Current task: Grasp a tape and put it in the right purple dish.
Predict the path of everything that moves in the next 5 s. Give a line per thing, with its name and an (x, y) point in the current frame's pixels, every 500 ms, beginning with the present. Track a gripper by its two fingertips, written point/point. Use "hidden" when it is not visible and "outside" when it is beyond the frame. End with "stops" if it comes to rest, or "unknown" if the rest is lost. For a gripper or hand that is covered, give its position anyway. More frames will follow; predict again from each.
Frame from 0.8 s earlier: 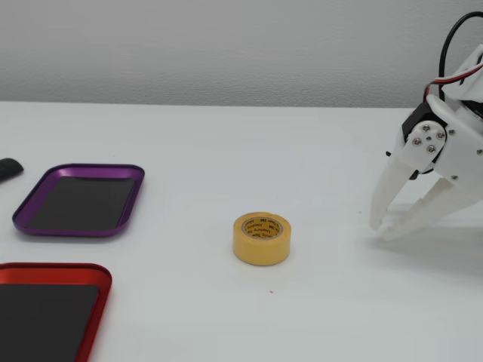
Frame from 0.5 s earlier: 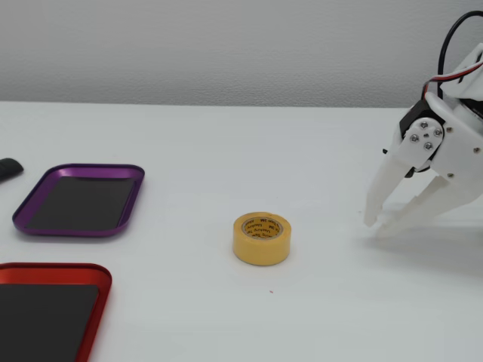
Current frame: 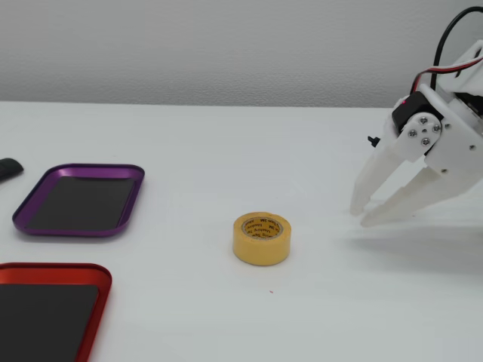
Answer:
yellow tape roll: (262, 238) (262, 238) (262, 238) (260, 234) (257, 226) (255, 222) (256, 222) (256, 222) (252, 193) (234, 125) (137, 78)
white robot gripper: (354, 214)/(363, 225) (336, 169)/(358, 185) (296, 204)/(339, 212) (274, 235)/(324, 237) (269, 240)/(319, 243) (266, 234)/(315, 239) (261, 229)/(307, 237) (255, 225)/(299, 236) (257, 196)/(285, 210) (243, 133)/(252, 153) (146, 89)/(151, 115)

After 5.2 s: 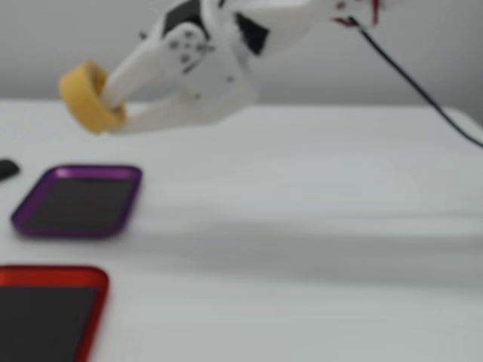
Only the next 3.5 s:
yellow tape roll: (92, 98) (69, 120) (56, 180) (54, 205) stops
white robot gripper: (103, 108)/(109, 132) (80, 128)/(90, 147) (88, 147)/(107, 166) (106, 107)/(136, 139) (194, 24)/(225, 77) (309, 40)/(336, 86) (332, 129)/(358, 162) (355, 219)/(380, 238)

